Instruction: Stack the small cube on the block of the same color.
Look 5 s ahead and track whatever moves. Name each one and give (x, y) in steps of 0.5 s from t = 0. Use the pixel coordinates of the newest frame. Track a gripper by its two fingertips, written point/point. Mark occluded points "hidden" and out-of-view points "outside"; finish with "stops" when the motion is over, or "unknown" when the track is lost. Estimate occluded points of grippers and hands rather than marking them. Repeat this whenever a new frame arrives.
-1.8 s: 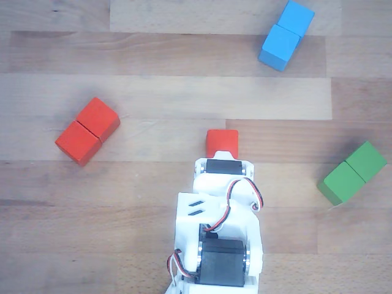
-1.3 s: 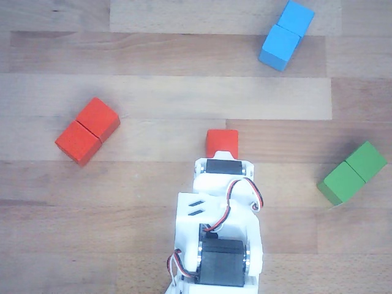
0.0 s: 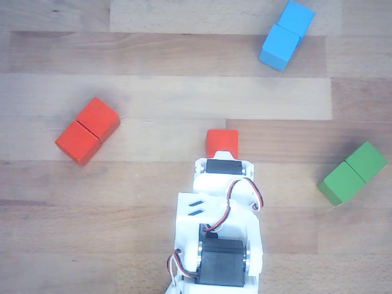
white robot gripper: (224, 152)/(224, 157) (224, 152)/(224, 157) (231, 144)/(231, 149) (235, 128)/(235, 134) (235, 123)/(236, 129) (233, 129)/(235, 135) (233, 129)/(235, 135) (232, 140)/(233, 146) (231, 147)/(232, 154) (227, 126)/(232, 157) (223, 86)/(231, 158)

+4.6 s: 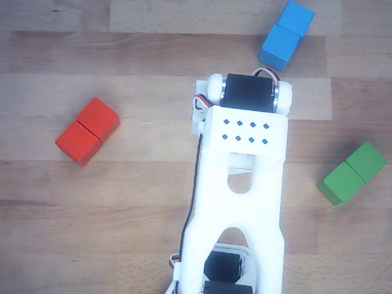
white robot gripper: (227, 120)/(232, 157) (222, 78)/(230, 158) (219, 56)/(229, 163) (219, 72)/(228, 166) (220, 94)/(227, 165) (221, 111)/(227, 164) (222, 126)/(227, 164) (222, 130)/(227, 162) (220, 116)/(225, 148) (200, 86)/(208, 119) (155, 93)/(168, 123)

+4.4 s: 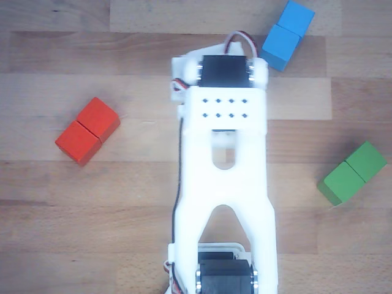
white robot gripper: (209, 85)/(216, 118) (164, 92)/(176, 122) (118, 99)/(136, 127) (78, 111)/(101, 137) (75, 107)/(98, 132) (75, 106)/(97, 130) (75, 106)/(97, 130) (74, 101)/(97, 129) (72, 94)/(99, 127) (70, 86)/(100, 125) (108, 63)/(133, 108)

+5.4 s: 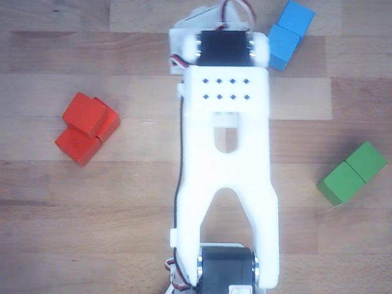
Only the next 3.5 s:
white robot gripper: (206, 32)/(217, 85) (236, 77)/(240, 117) (235, 116)/(237, 137) (234, 146)/(234, 152) (235, 143)/(234, 149) (234, 148)/(233, 153) (232, 155)/(232, 160) (232, 155)/(232, 160)

